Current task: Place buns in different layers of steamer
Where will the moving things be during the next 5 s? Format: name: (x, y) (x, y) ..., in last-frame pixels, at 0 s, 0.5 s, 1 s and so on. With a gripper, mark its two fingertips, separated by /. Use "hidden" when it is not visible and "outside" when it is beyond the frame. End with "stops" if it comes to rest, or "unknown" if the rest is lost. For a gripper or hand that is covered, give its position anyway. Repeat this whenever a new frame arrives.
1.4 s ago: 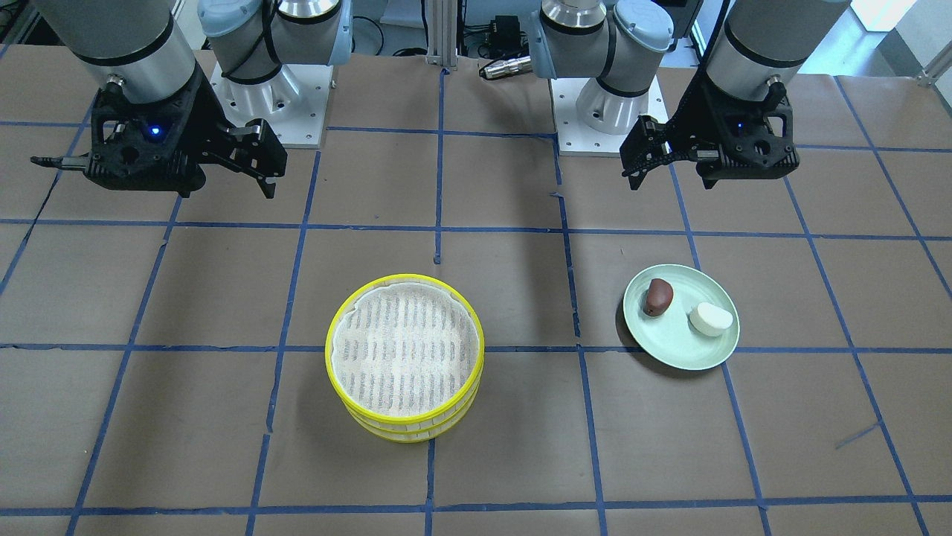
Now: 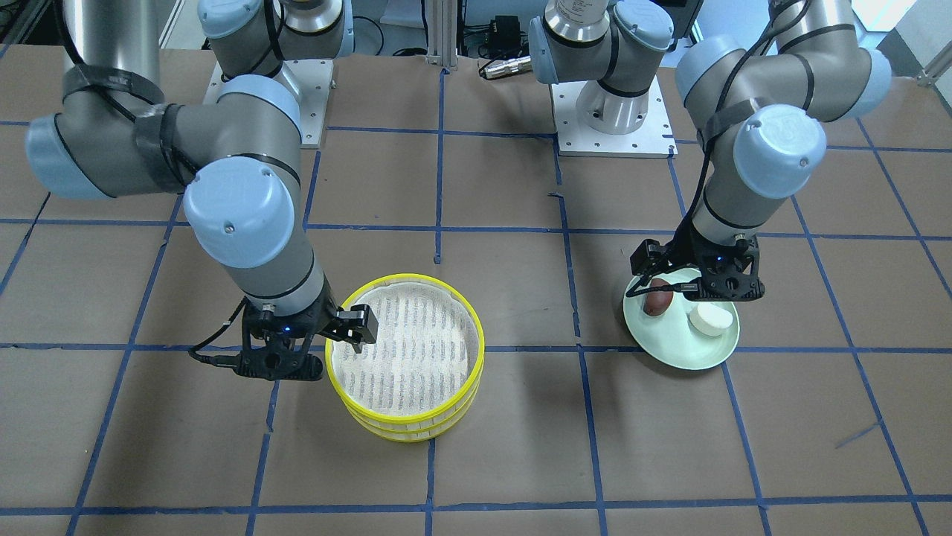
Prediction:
yellow-rimmed steamer layer: (405, 353) (405, 351) (405, 349) (386, 346) (305, 342) (224, 338) (211, 337) (211, 336) (212, 335) (237, 336) (303, 343)
white bun: (711, 317) hidden hidden hidden hidden (738, 337) (651, 351) (562, 369) (473, 387) (438, 399) hidden
robot's left gripper: (701, 281)/(644, 281) (697, 310)/(644, 311) (729, 311)/(676, 313) (735, 311)/(685, 312) (726, 315)/(691, 316) (735, 327)/(730, 327) (663, 344)/(658, 344) (502, 364)/(497, 364) (439, 365)/(430, 366) (490, 358)/(433, 366) (599, 354)/(541, 358)
robot's right gripper: (354, 344)/(293, 340) (361, 347)/(307, 343) (343, 345)/(326, 344) (321, 332)/(315, 332) (215, 332)/(209, 332) (144, 337)/(137, 337) (129, 336)/(122, 336) (129, 333)/(122, 333) (130, 332)/(123, 333) (140, 329)/(133, 329) (230, 328)/(224, 327)

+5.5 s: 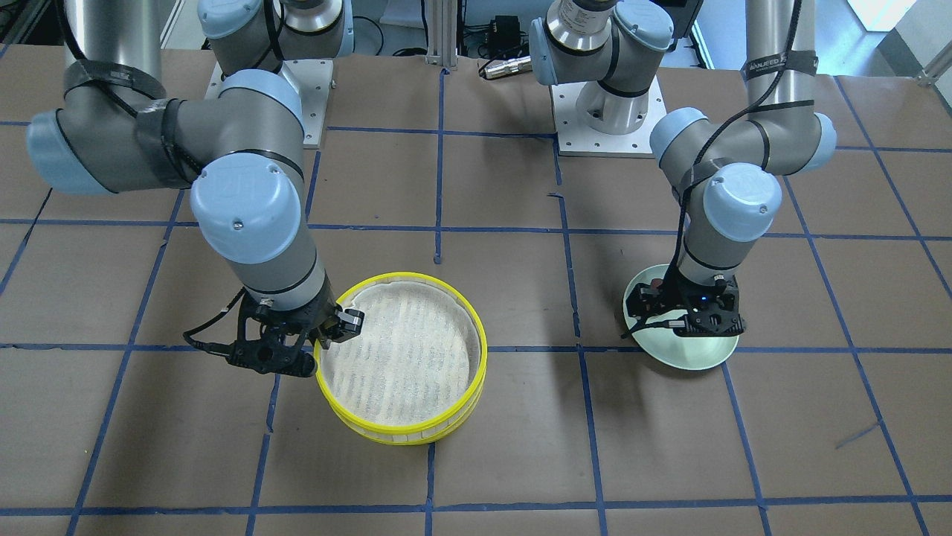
brown bun: hidden hidden (657, 296) (657, 296) (657, 297) (657, 298) (663, 301) (675, 306) (640, 315) (569, 331) (512, 349)
robot's left gripper: (693, 322)/(640, 323) (707, 309)/(656, 309) (713, 315)/(661, 316) (694, 314)/(643, 315) (686, 308)/(636, 308) (669, 303)/(639, 304) (672, 308)/(666, 308) (692, 305)/(686, 305) (652, 314)/(646, 314) (545, 329)/(540, 330) (432, 345)/(425, 346)
robot's right gripper: (323, 340)/(317, 339) (335, 342)/(330, 341) (338, 334)/(332, 333) (339, 328)/(333, 327) (339, 331)/(334, 330) (340, 332)/(334, 331) (340, 333)/(334, 332) (340, 333)/(332, 331) (349, 335)/(295, 327) (305, 293)/(234, 288) (249, 213)/(170, 216)

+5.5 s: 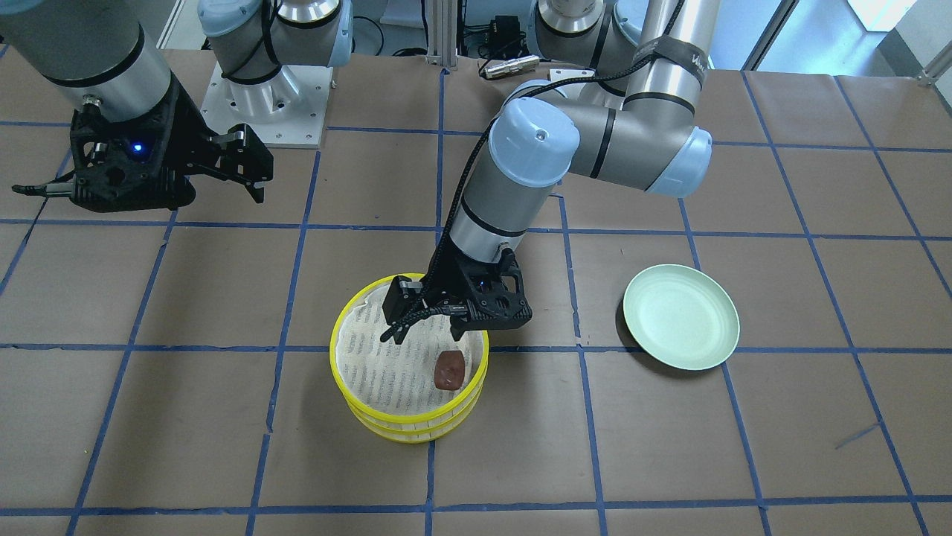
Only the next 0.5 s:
robot's left gripper: (451, 337)/(402, 340) (589, 300)/(524, 290)

